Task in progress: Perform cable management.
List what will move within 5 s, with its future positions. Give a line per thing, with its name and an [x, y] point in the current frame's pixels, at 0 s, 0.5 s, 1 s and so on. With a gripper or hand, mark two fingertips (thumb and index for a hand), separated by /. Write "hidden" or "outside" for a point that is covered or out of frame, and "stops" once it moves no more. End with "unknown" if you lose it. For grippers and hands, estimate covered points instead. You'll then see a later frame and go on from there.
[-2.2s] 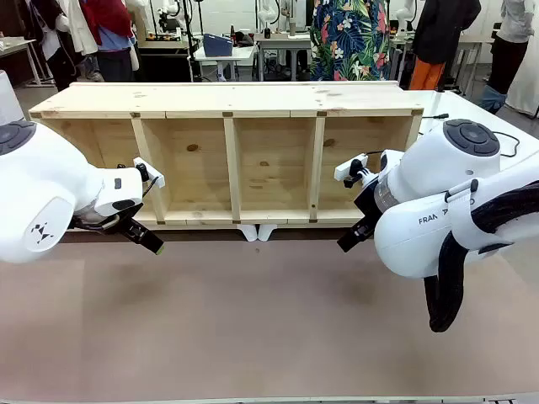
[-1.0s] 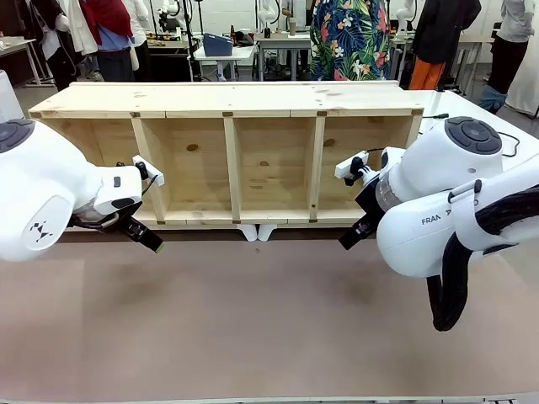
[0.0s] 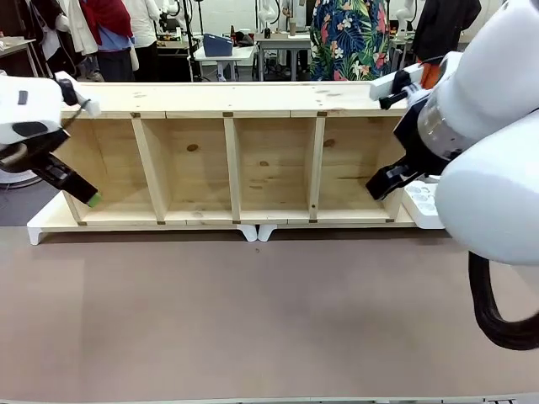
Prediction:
black power cable with plug: hidden [467, 135] [467, 135] [467, 135] [467, 135] [467, 135] [467, 135] [467, 135] [467, 135] [467, 135] [449, 138]
hand on the right: outside [411, 165]/[430, 168] [411, 165]/[431, 168] [411, 165]/[431, 168] [411, 165]/[431, 168] [411, 165]/[431, 168] [411, 165]/[431, 168] [411, 165]/[431, 168] [411, 165]/[431, 168] [426, 158]/[436, 159] outside
robot's left gripper: [99, 204]/[64, 179] [48, 176]/[4, 152] [1, 167]/outside stops
robot's right gripper: [420, 175]/[376, 196] [487, 160]/[427, 182] [511, 165]/[442, 187] stops

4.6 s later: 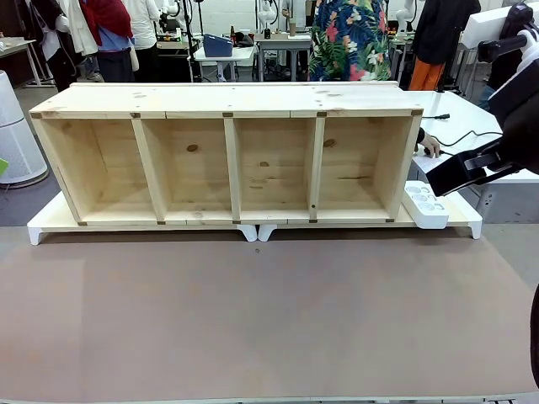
black power cable with plug: [467, 135] [445, 139] [413, 120] hidden hidden hidden hidden hidden [184, 241] [179, 247] [177, 258]

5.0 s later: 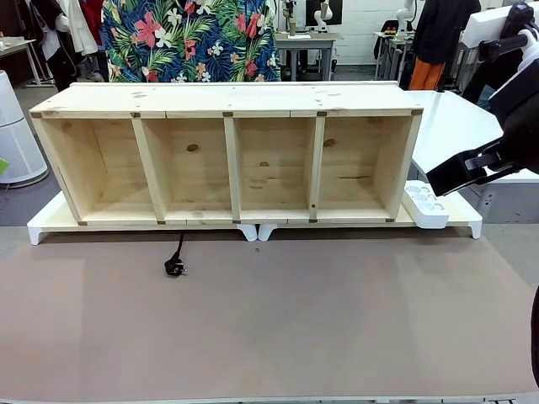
black power cable with plug: [177, 258] [176, 265] [172, 269] [165, 270] [160, 271] [160, 271] [164, 272] [170, 274] stops
robot's right gripper: [509, 165]/[440, 187] [509, 165]/[440, 187] [509, 165]/[440, 187] [509, 165]/[440, 187] [509, 165]/[440, 187] [509, 165]/[440, 187] [502, 165]/[434, 186] [397, 156]/[340, 173] [317, 150]/[264, 162] [274, 163]/[224, 171] [249, 186]/[202, 191]

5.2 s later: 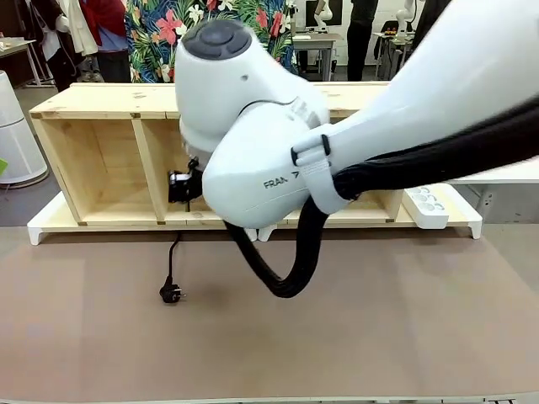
robot's right gripper: [236, 203]/[190, 207] [206, 234]/[161, 241] [204, 235]/[159, 242] [204, 235]/[159, 242] [205, 236]/[161, 243] [192, 255]/[150, 258] [188, 267]/[148, 268] [189, 277]/[150, 278] [192, 278]/[153, 281] [190, 281]/[158, 284] [176, 281]/[165, 283]

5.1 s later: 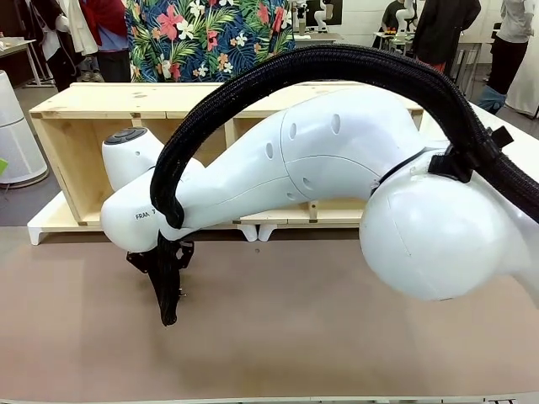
black power cable with plug: [170, 274] [170, 274] [170, 274] [170, 274] [170, 274] [170, 274] [169, 275] [167, 278] [173, 281] [182, 286] [203, 299]
robot's right gripper: [174, 281]/[166, 282] [173, 280]/[169, 281] [173, 280]/[170, 281] [173, 280]/[169, 280] [173, 280]/[169, 280] [173, 280]/[169, 280] [173, 280]/[169, 280] [165, 285]/[162, 286] [163, 284]/[160, 285] [184, 294]/[180, 295] [214, 318]/[210, 319]

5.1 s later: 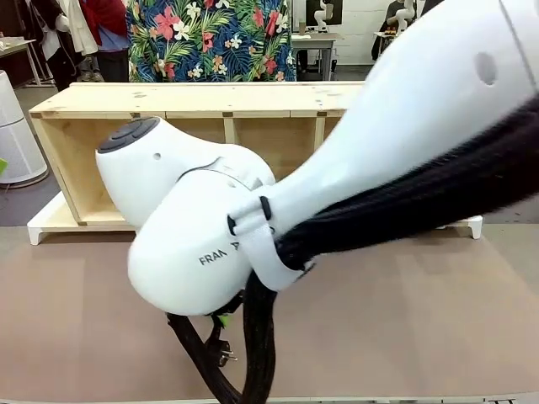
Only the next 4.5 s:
black power cable with plug: [207, 301] [216, 301] [217, 302] [241, 310] [281, 303] [321, 284] [357, 262] [391, 239] [386, 206] [390, 203]
robot's right gripper: [221, 322]/[217, 322] [234, 322]/[230, 322] [235, 322]/[231, 322] [253, 334]/[249, 334] [319, 357]/[314, 356] [371, 344]/[366, 342] [439, 292]/[434, 291] [478, 270]/[472, 269] [481, 225]/[476, 224] [483, 212]/[478, 211]

